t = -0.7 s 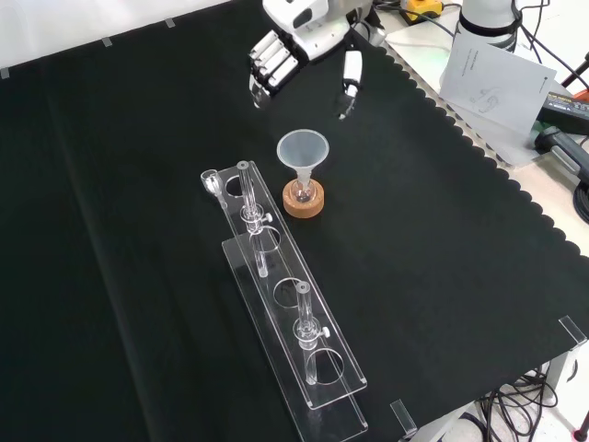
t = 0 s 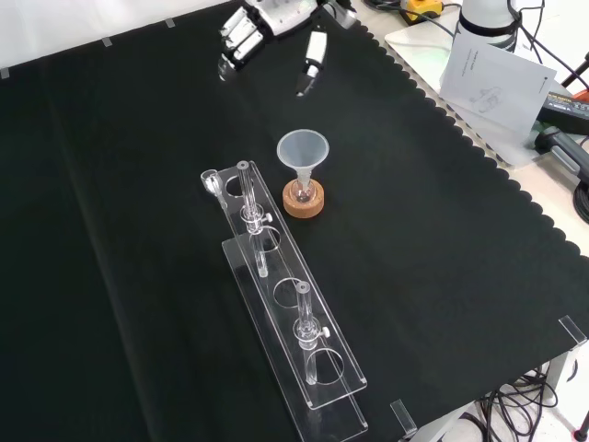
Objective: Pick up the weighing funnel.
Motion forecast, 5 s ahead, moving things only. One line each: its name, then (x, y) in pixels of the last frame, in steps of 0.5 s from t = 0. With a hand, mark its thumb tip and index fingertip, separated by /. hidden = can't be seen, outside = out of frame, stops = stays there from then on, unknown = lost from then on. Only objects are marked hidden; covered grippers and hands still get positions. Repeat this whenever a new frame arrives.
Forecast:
white five-fingered robot hand: (300, 95)/(225, 77) (269, 90)/(200, 76) (253, 105)/(187, 97) (248, 135)/(186, 133) (248, 159)/(188, 161) (246, 170)/(186, 174) (241, 175)/(185, 182) (237, 177)/(192, 185) stops

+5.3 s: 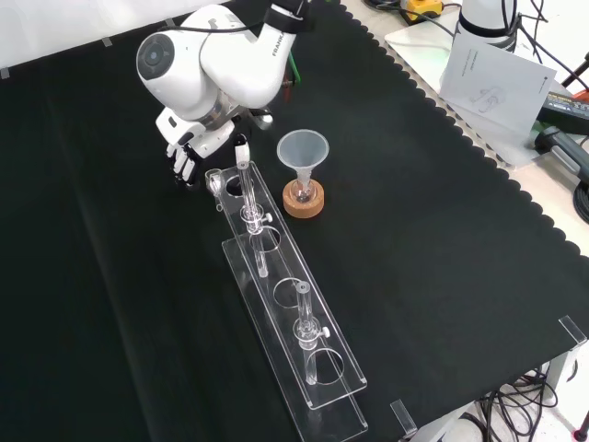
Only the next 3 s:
small clear glass weighing funnel: (215, 186) (215, 186) (215, 186) (218, 185) (218, 185) (214, 173) (212, 149)
white five-fingered robot hand: (236, 180)/(193, 186) (236, 181)/(195, 186) (235, 181)/(198, 186) (232, 181)/(202, 185) (232, 182)/(203, 187) (230, 169)/(200, 174) (232, 148)/(197, 149)

